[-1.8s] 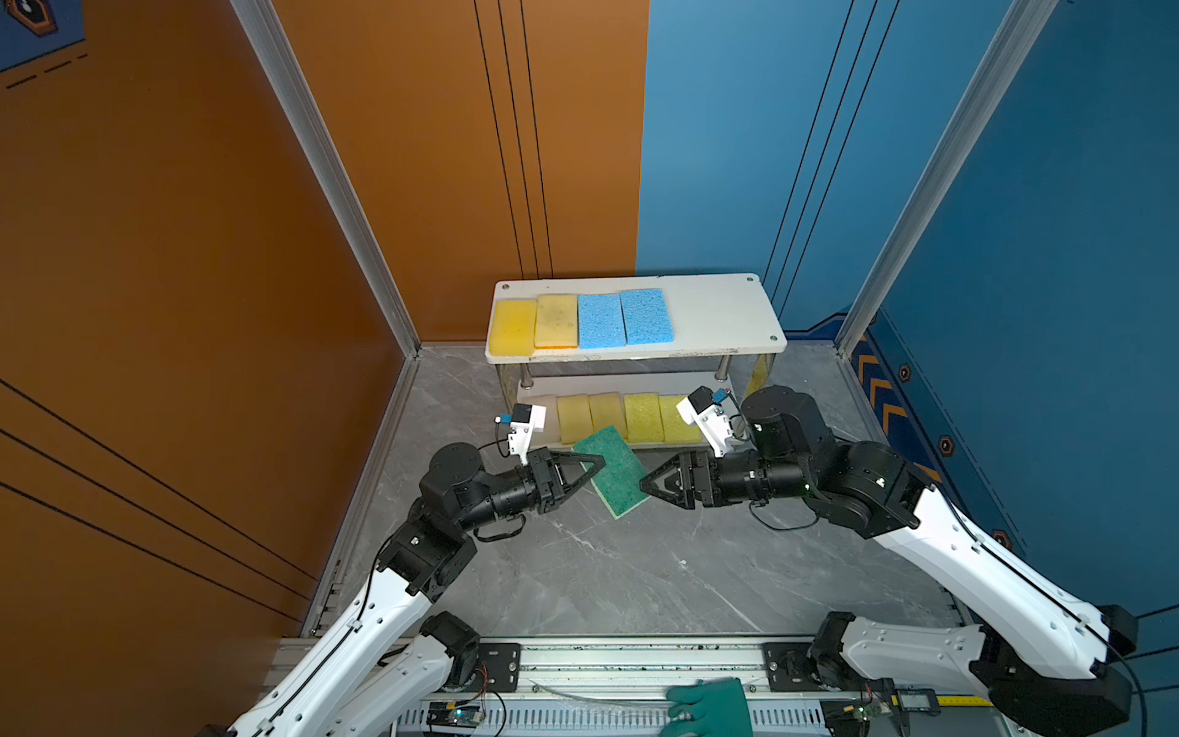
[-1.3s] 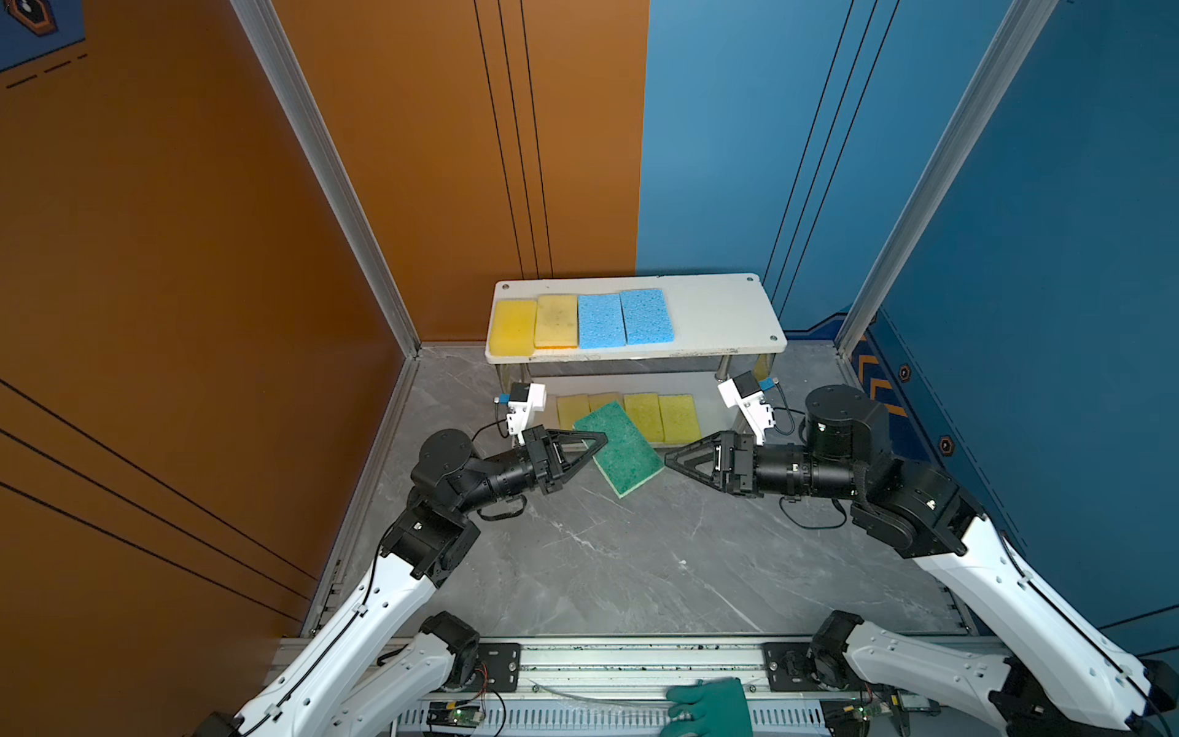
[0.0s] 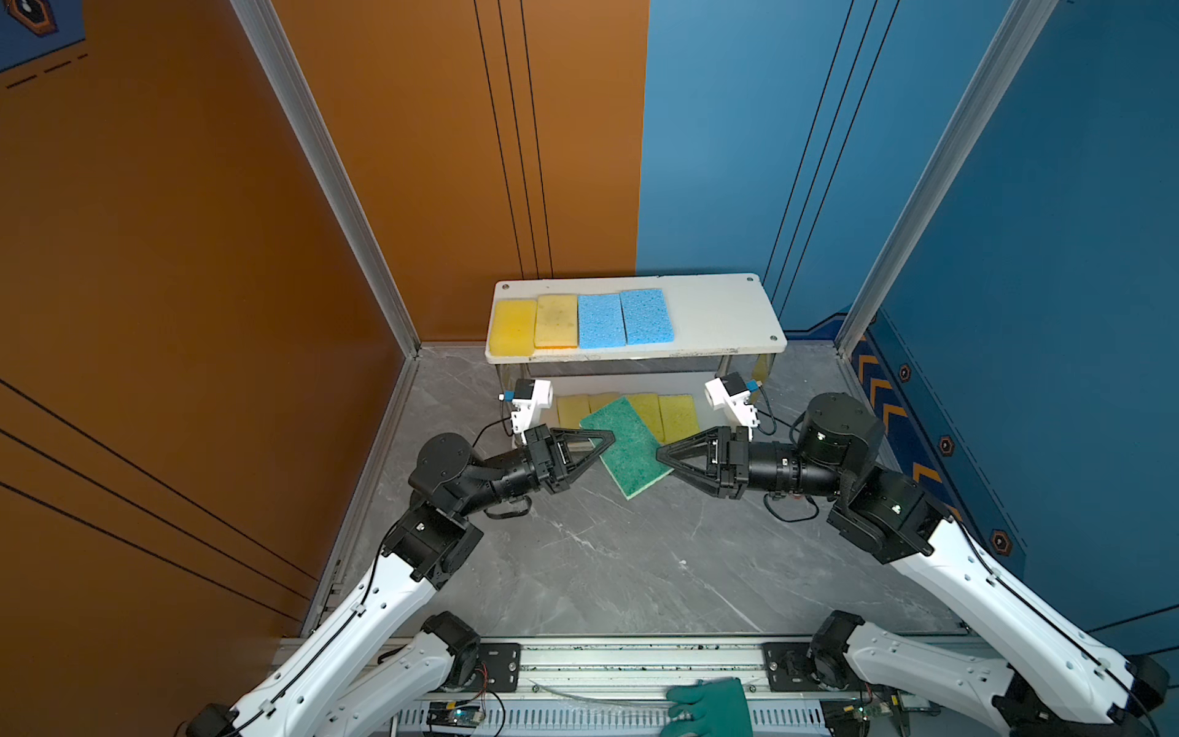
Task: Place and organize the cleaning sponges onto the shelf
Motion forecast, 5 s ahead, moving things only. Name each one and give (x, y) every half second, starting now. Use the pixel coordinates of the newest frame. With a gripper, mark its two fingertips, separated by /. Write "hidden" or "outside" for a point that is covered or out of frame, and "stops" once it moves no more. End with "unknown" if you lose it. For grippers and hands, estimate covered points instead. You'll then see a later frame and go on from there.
green scouring sponge: (626, 448) (634, 437) (643, 424) (652, 411) (685, 351) (715, 309) (722, 288) (703, 286) (694, 294) stops
robot's left gripper: (612, 439)/(612, 438) (611, 438)/(611, 437) (611, 446)/(607, 427) (576, 436)/(570, 416) (539, 460)/(542, 436) (529, 486)/(544, 459) (527, 486)/(547, 459) (523, 482)/(541, 455) stops
robot's right gripper: (657, 455)/(659, 464) (657, 458)/(658, 461) (657, 458)/(657, 461) (683, 426)/(683, 428) (719, 367)/(719, 370) (736, 330)/(737, 332) (752, 308)/(754, 310) (716, 305)/(719, 306) (712, 306)/(715, 307) (715, 316)/(717, 318) (715, 315)/(717, 318)

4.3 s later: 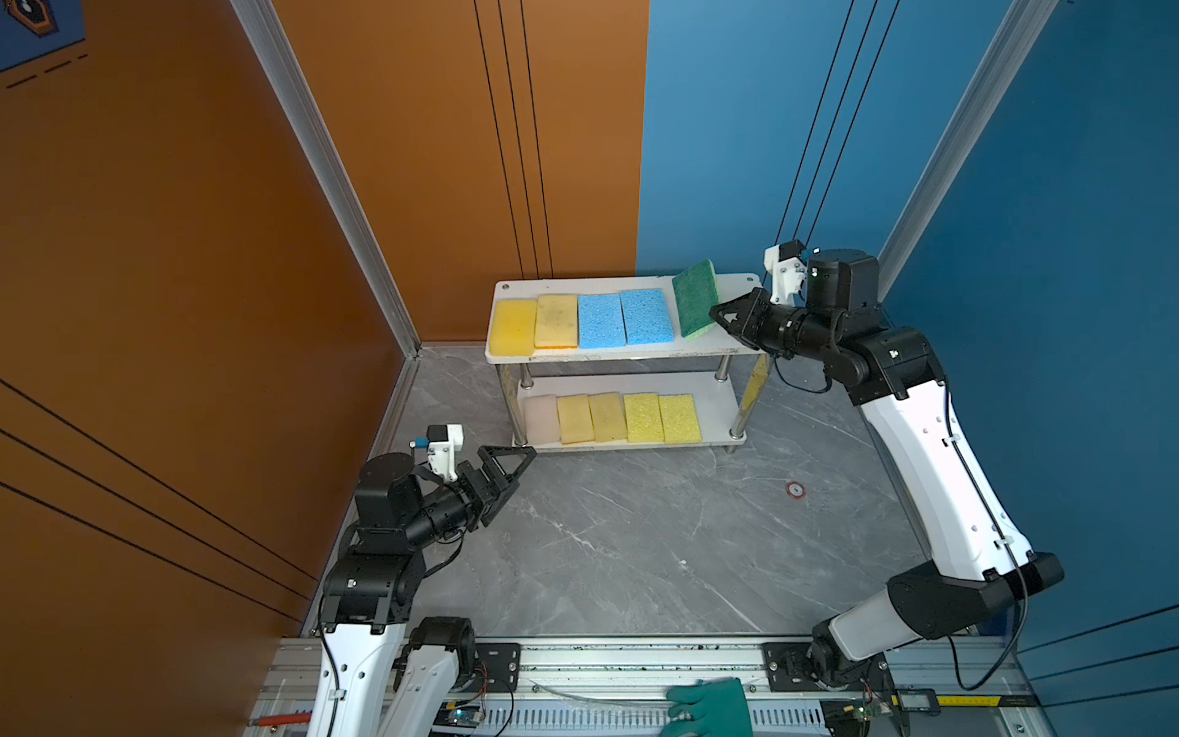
green scouring sponge: (696, 298) (694, 302) (693, 305) (691, 308) (694, 311) (698, 313) (695, 319) stops
robot's right gripper: (713, 311)/(715, 313) (715, 316)/(717, 318) (711, 318)/(712, 321) (708, 317)/(710, 320) (711, 322)/(712, 325) (716, 322)/(717, 325) (713, 324)/(716, 332) (711, 327)/(720, 343) (701, 335)/(715, 349) (705, 326)/(722, 339) (694, 317)/(713, 331)

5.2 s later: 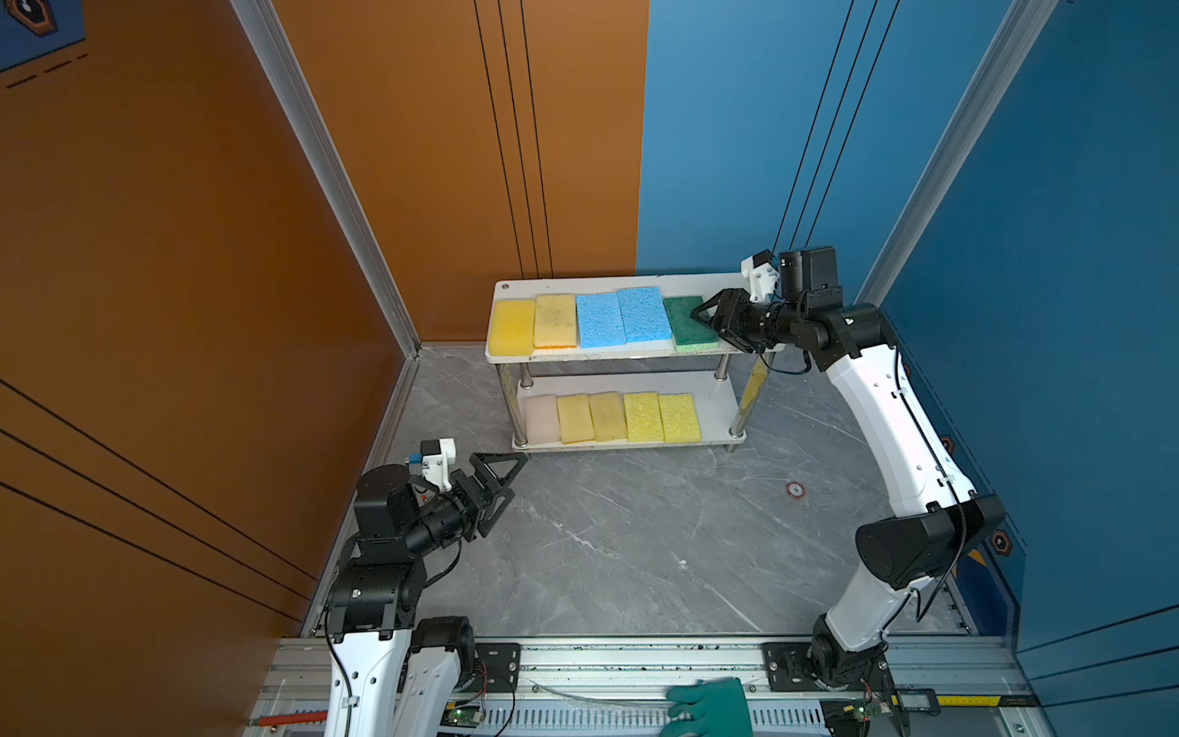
robot's left gripper: (513, 490)/(525, 457) (513, 490)/(525, 456) (513, 491)/(525, 458) (513, 492)/(524, 460) (513, 491)/(524, 459) (513, 491)/(524, 458) (514, 491)/(526, 459) (513, 495)/(526, 464) (494, 505)/(516, 474) (450, 504)/(488, 477) (439, 514)/(482, 488)
robot's right gripper: (693, 314)/(711, 327) (714, 315)/(733, 328) (683, 354)/(702, 364) (665, 350)/(684, 361) (664, 341)/(683, 352) (659, 343)/(679, 353) (695, 357)/(716, 368) (750, 365)/(783, 389) (773, 379)/(813, 398) (782, 415)/(827, 427) (784, 418)/(831, 429)

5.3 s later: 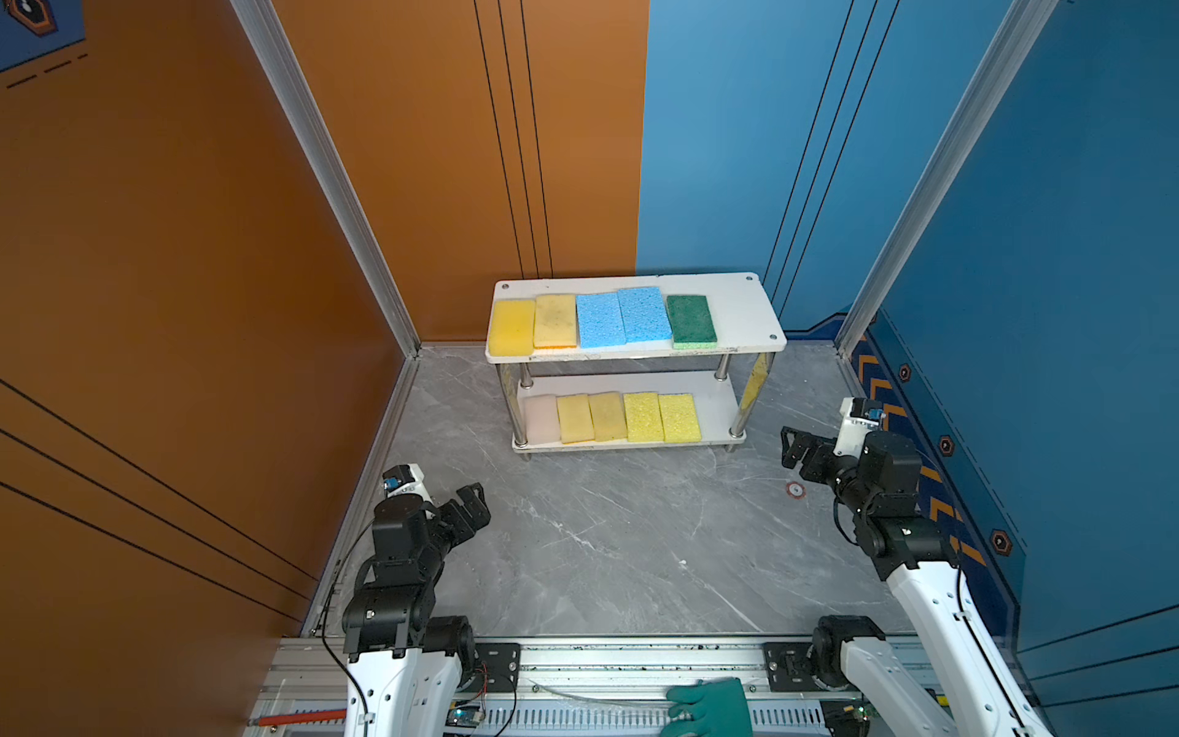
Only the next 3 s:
robot's left gripper: (436, 511)/(480, 487) (434, 506)/(480, 487) (431, 499)/(479, 482) (428, 488)/(476, 472) (436, 463)/(482, 452) (457, 448)/(500, 444) (462, 443)/(505, 442)
robot's right gripper: (784, 430)/(831, 441) (780, 439)/(827, 448) (780, 445)/(825, 454) (770, 443)/(813, 451) (765, 435)/(807, 440) stops

